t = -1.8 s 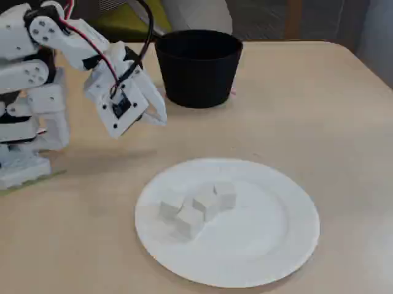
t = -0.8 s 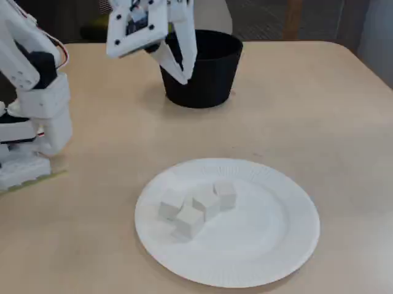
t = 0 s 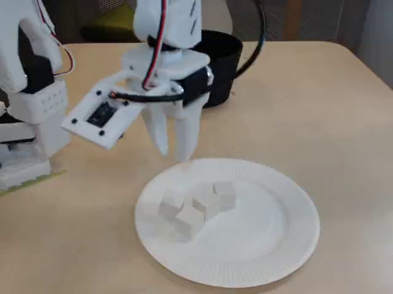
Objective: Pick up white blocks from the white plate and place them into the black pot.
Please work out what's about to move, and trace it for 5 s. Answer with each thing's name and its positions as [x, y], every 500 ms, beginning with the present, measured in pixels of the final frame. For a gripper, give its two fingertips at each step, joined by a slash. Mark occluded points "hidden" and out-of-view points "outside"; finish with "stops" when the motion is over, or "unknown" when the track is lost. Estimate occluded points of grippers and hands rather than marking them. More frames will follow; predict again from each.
gripper: [165, 156]/[179, 163] [166, 172]/[205, 193] [184, 191]/[219, 207] [206, 209]/[219, 214] [291, 10]/outside [214, 17]/[221, 7] [196, 32]/[203, 23] [194, 30]/[199, 23] [218, 77]/[218, 77] [221, 133]/[221, 133] [204, 160]/[204, 161]

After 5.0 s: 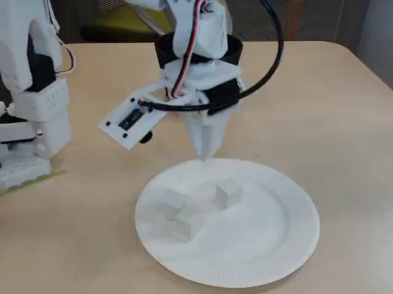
white block: [229, 192] [229, 192] [231, 193] [258, 186] hidden hidden hidden hidden hidden hidden hidden
gripper: [205, 160]/[205, 160] [199, 172]/[221, 190] [224, 186]/[246, 200] [245, 193]/[256, 198] [302, 75]/[315, 70] [197, 4]/outside [188, 21]/[195, 11] [201, 22]/[204, 18] [209, 91]/[209, 91] [186, 143]/[186, 143] [170, 176]/[170, 176]

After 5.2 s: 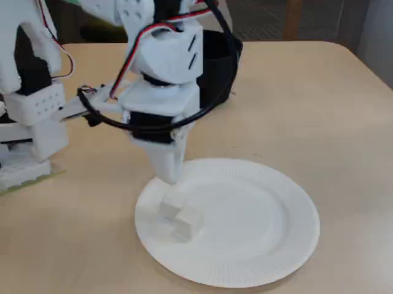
white block: [189, 222] [189, 222] [189, 222] [189, 222] [189, 222] [199, 222] [246, 224] [275, 225] hidden hidden hidden
gripper: [161, 178]/[161, 178] [167, 194]/[157, 212] [181, 197]/[165, 218] [176, 191]/[158, 218] [173, 196]/[155, 221] [178, 203]/[165, 220] [187, 213]/[180, 225] [331, 132]/[347, 133] outside [186, 18]/[194, 11] [189, 30]/[200, 17]

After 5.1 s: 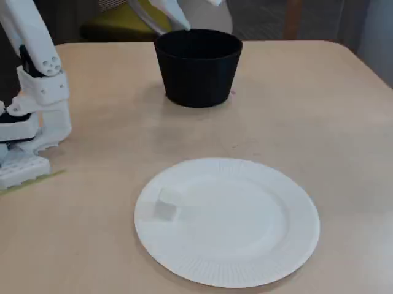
gripper: [190, 28]/[211, 4] [197, 70]/[197, 70] [152, 147]/[152, 147] [138, 180]/[180, 186] [147, 198]/[200, 208] [182, 208]/[196, 210] [301, 68]/[314, 57] [189, 3]/outside [183, 14]/[186, 3] [212, 31]/[225, 3] [220, 10]/[220, 10]

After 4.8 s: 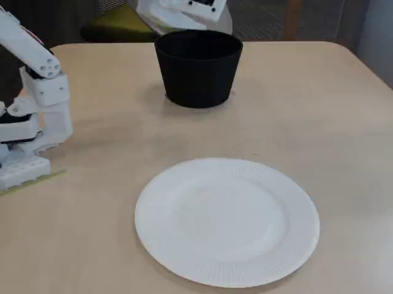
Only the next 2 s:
gripper: [206, 29]/[212, 15] [193, 15]/[193, 15] [163, 106]/[163, 106] [154, 135]/[154, 135] [155, 132]/[155, 132]

